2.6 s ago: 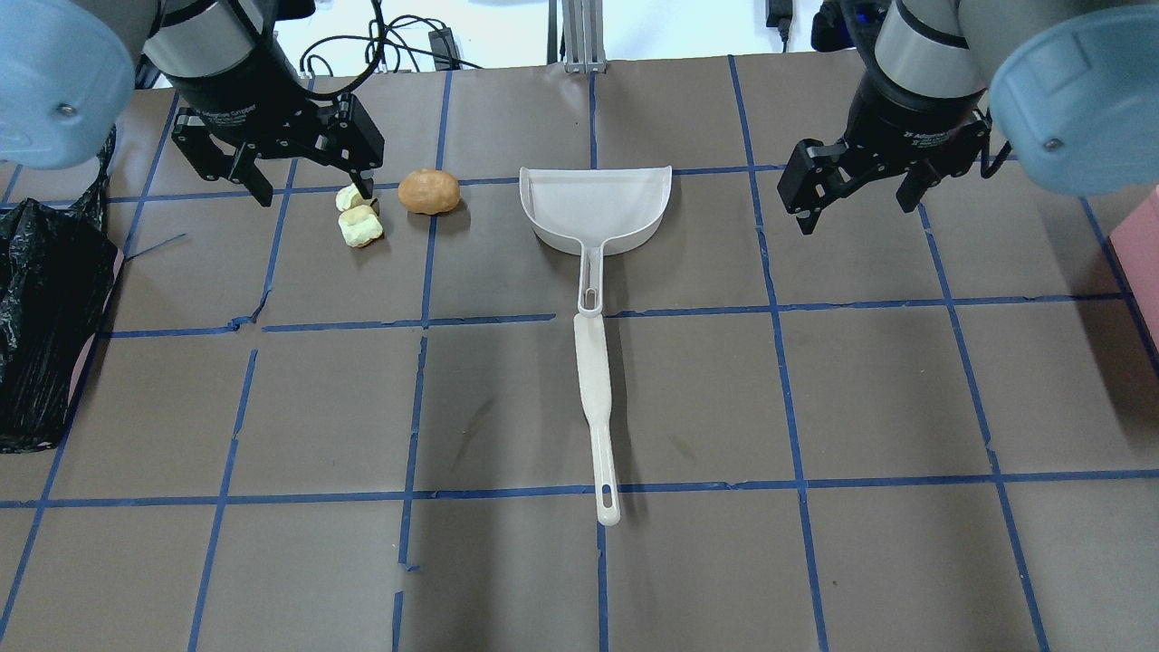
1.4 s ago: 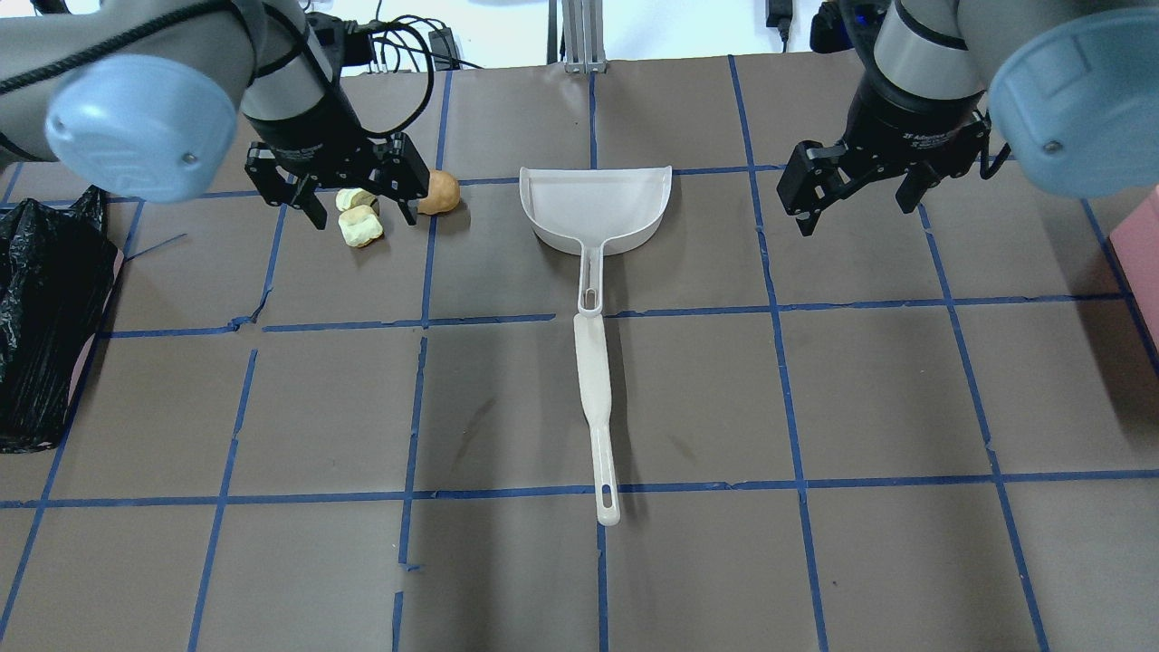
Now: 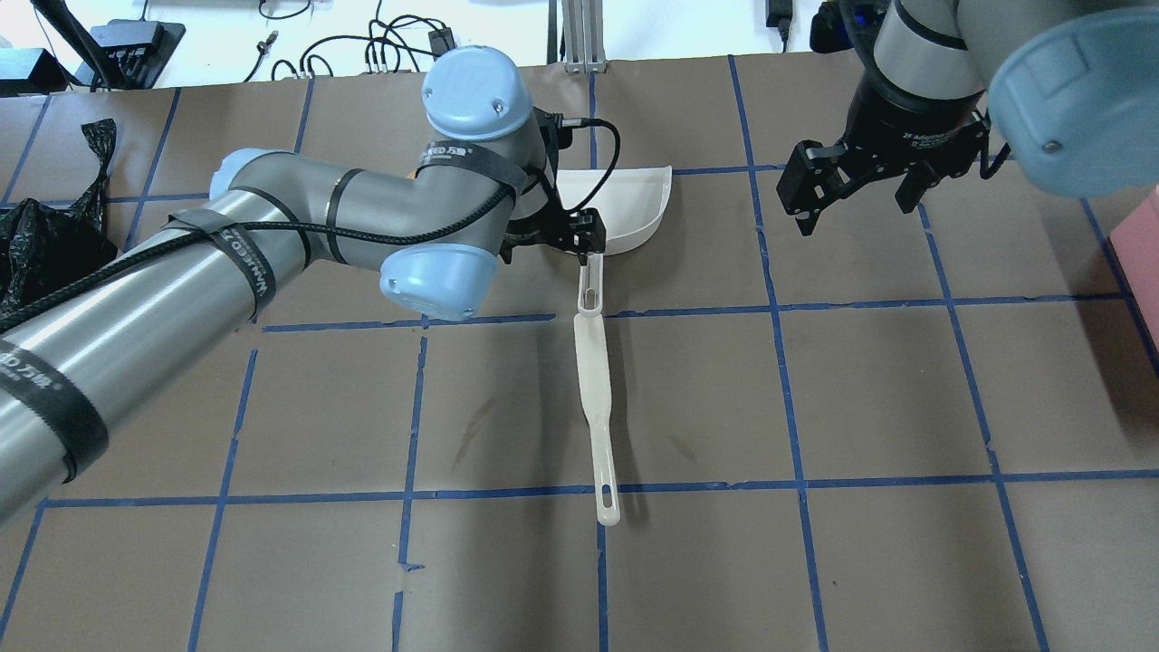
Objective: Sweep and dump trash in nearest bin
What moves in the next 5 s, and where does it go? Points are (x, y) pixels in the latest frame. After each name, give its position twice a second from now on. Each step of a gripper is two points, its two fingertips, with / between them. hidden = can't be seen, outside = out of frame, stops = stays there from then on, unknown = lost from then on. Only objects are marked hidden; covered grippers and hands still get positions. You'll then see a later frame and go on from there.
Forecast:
white dustpan: (594, 217) (594, 217) (597, 217) (601, 217) (583, 202) (536, 166) (488, 129) (424, 157) (358, 189) (295, 211) (256, 209)
robot's left gripper: (516, 260)/(585, 261) (562, 281)/(630, 284) (566, 283)/(631, 287) (572, 288)/(622, 292) (580, 288)/(602, 290) (545, 253)/(567, 254) (445, 200)/(469, 201) (332, 204)/(354, 211) (241, 240)/(255, 256) (173, 241)/(179, 261) (126, 216)/(127, 236)
robot's right gripper: (806, 227)/(899, 207) (807, 224)/(899, 204) (810, 214)/(904, 192) (810, 216)/(903, 197) (771, 239)/(858, 227) (758, 278)/(846, 271) (718, 309)/(804, 296) (638, 353)/(720, 337) (587, 436)/(660, 419) (585, 478)/(654, 460) (582, 475)/(647, 459)

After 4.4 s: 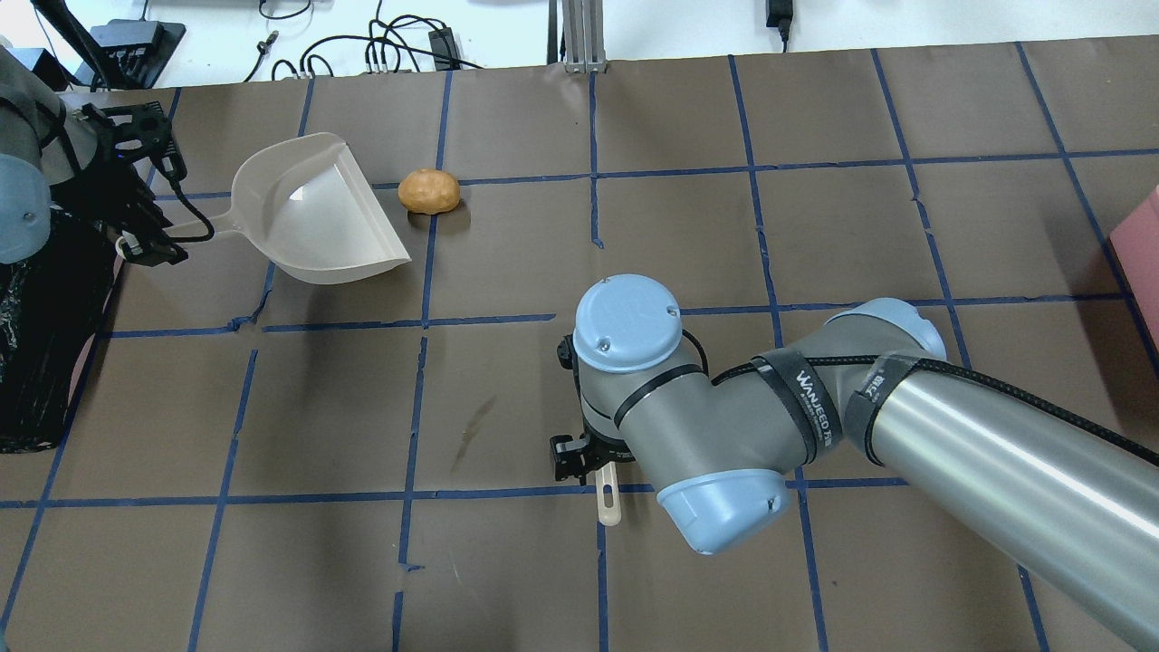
white dustpan: (304, 212) (260, 210) (238, 208) (246, 208) (258, 213) (272, 221) (279, 224) stops
white hand brush: (598, 413) (598, 413) (597, 412) (593, 406) (574, 359) (548, 295) (525, 242) (497, 231) (477, 227) (462, 228) (431, 228)
robot's left gripper: (181, 246)/(188, 265) (132, 219)/(133, 240) (120, 208)/(119, 227) (132, 201)/(130, 220) (165, 211)/(162, 229) (176, 217)/(171, 235) stops
robot's right gripper: (585, 476)/(655, 459) (582, 475)/(649, 458) (588, 475)/(638, 462) (603, 468)/(623, 463) (588, 429)/(608, 425) (547, 352)/(568, 353) (502, 292)/(521, 298) (466, 270)/(481, 279) (436, 259)/(449, 269) (424, 254)/(437, 264) (396, 267)/(411, 274)

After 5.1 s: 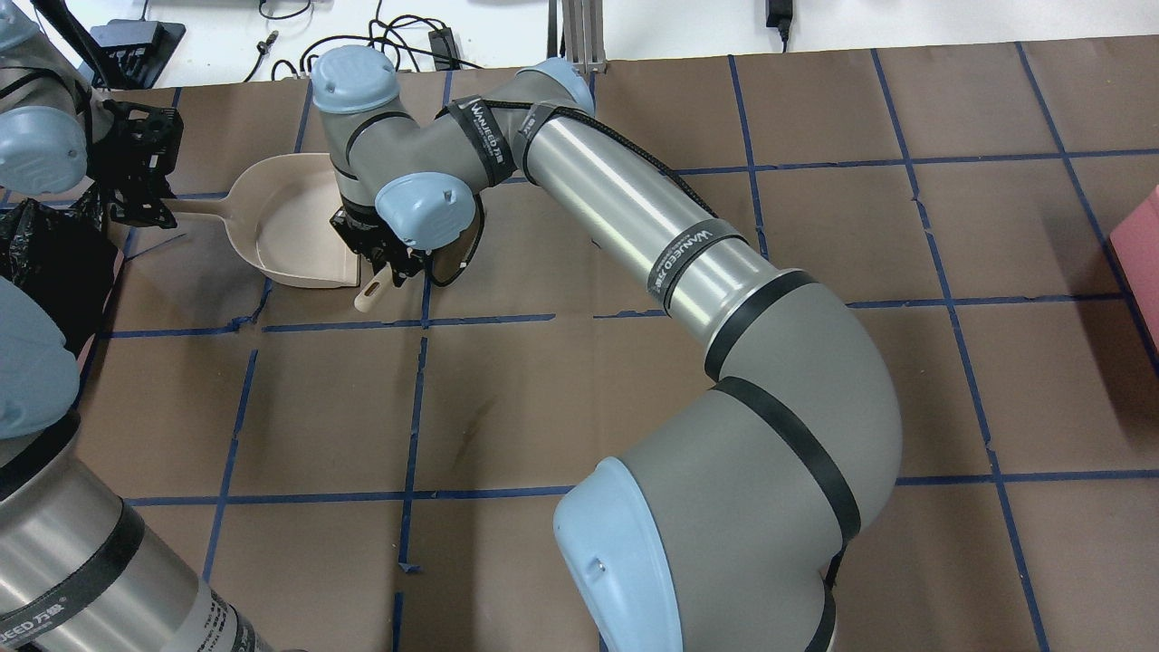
white hand brush: (424, 228) (379, 234) (343, 246) (300, 267) (335, 215) (414, 154) (438, 161) (402, 178) (353, 206) (315, 230) (323, 226)
round brown bread roll: hidden hidden hidden (353, 177) hidden (359, 177) (360, 177) (345, 183) (309, 198) (277, 219) (284, 222)
small pale yellow food chunk: hidden hidden hidden hidden hidden (326, 190) (326, 190) (314, 195) (284, 208) (258, 220) (263, 222)
larger pale yellow food chunk: hidden hidden hidden hidden hidden (324, 235) (324, 235) (324, 236) (322, 237) hidden (290, 259)
robot's right gripper: (386, 273)/(402, 280) (357, 292)/(376, 295) (341, 313)/(360, 311) (305, 331)/(325, 327) (316, 283)/(339, 281) (404, 228)/(424, 229) (424, 219)/(442, 222) (393, 236)/(411, 237) (350, 274)/(368, 271) (316, 297)/(335, 294) (327, 296)/(345, 292)

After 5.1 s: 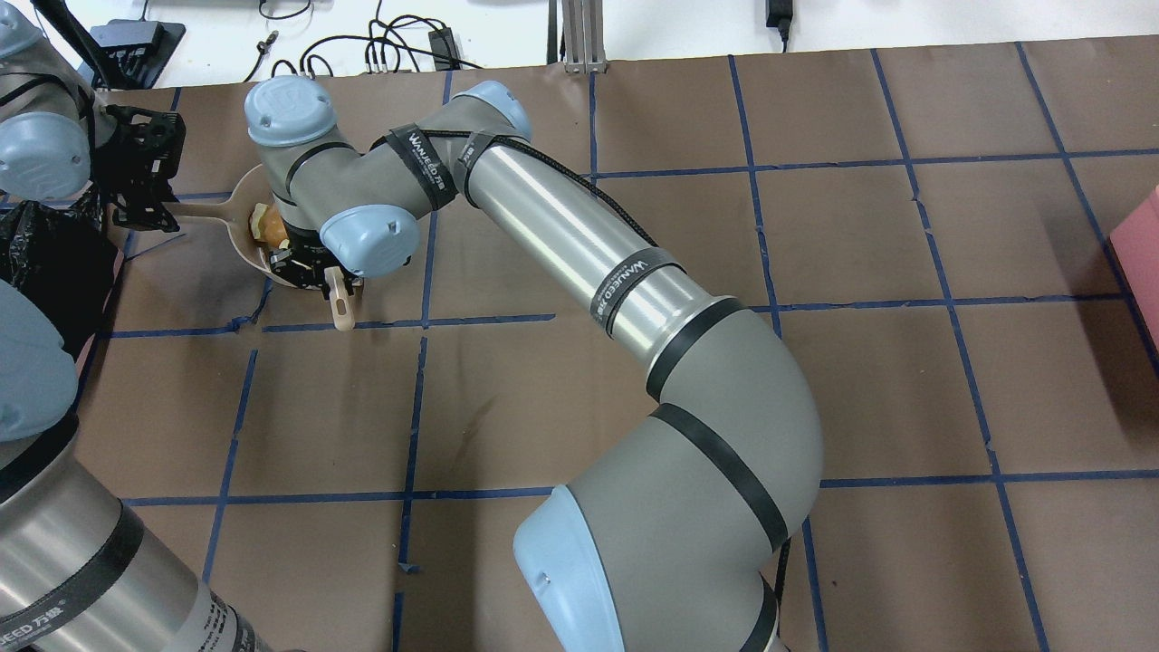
white dustpan: (286, 223) (288, 220) (284, 205) (231, 210) (140, 238) (49, 266) (2, 281) hidden hidden hidden hidden
white hand brush: (326, 225) (380, 204) (471, 226) (530, 275) (552, 325) (575, 376) (591, 407) (600, 413) stops
robot's left gripper: (182, 220)/(178, 238) (181, 219)/(178, 237) (193, 214)/(191, 232) (146, 213)/(146, 231) (2, 235)/(4, 255) outside outside outside outside outside outside
robot's right gripper: (331, 293)/(350, 290) (383, 276)/(402, 272) (481, 286)/(500, 283) (557, 380)/(579, 378) (579, 454)/(601, 453) (583, 462)/(604, 460) (585, 461)/(606, 460) (568, 459)/(624, 454) (592, 396)/(673, 389) (658, 272)/(750, 267) (784, 221)/(881, 210)

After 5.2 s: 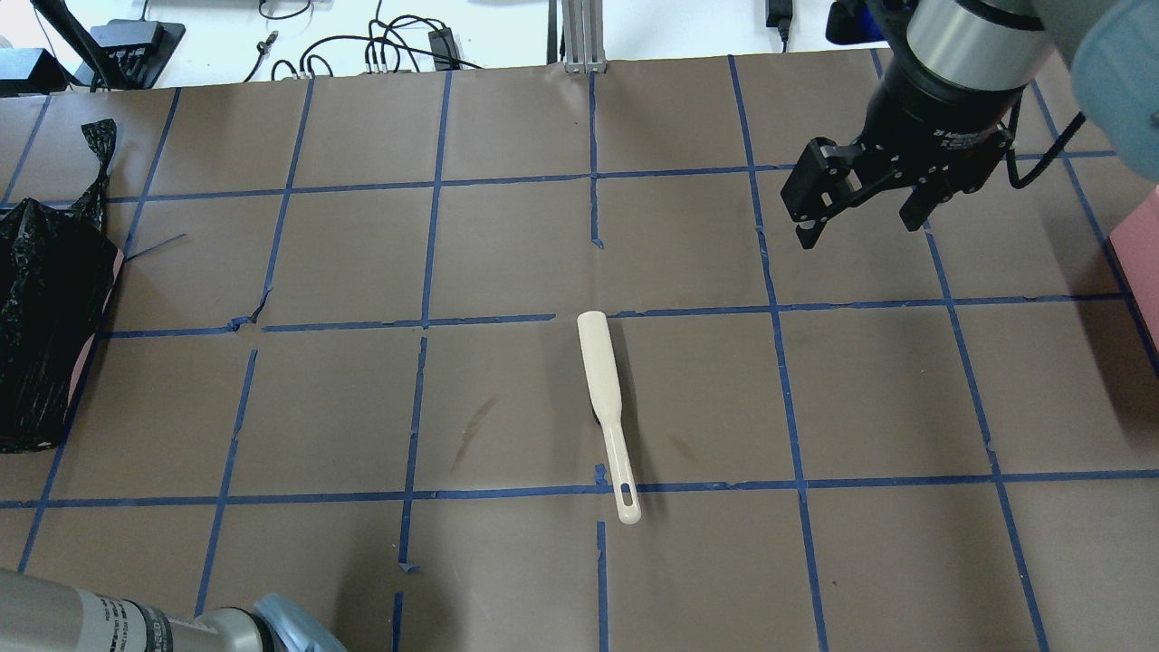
white dustpan: hidden hidden hidden hidden hidden hidden (22, 176) (194, 165) (320, 139) (423, 118) (494, 129)
robot's left gripper: outside outside outside outside outside outside outside (36, 199)/(42, 220) (199, 198)/(212, 215) (333, 186)/(350, 198) (427, 176)/(448, 183)
robot's right gripper: (805, 239)/(901, 224) (817, 262)/(914, 244) (817, 262)/(914, 244) (817, 263)/(914, 245) (815, 263)/(911, 245) stops

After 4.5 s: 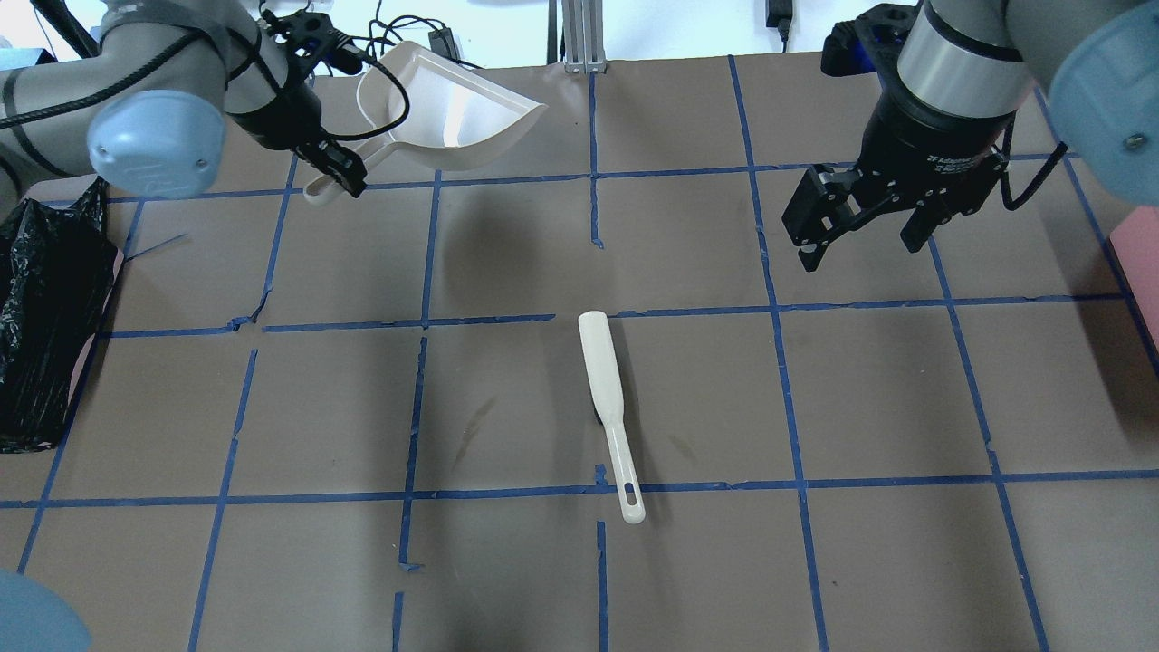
white dustpan: (433, 116) (500, 130) (567, 144) (576, 177) (581, 194) (591, 202) stops
robot's left gripper: (342, 184)/(360, 195) (438, 178)/(459, 184) (540, 220)/(562, 221) (549, 262)/(571, 264) (570, 275)/(592, 275) (578, 277)/(611, 277) (514, 229)/(581, 230) (378, 229)/(457, 230) (265, 243)/(358, 237) (232, 220)/(327, 210) (232, 229)/(328, 221)

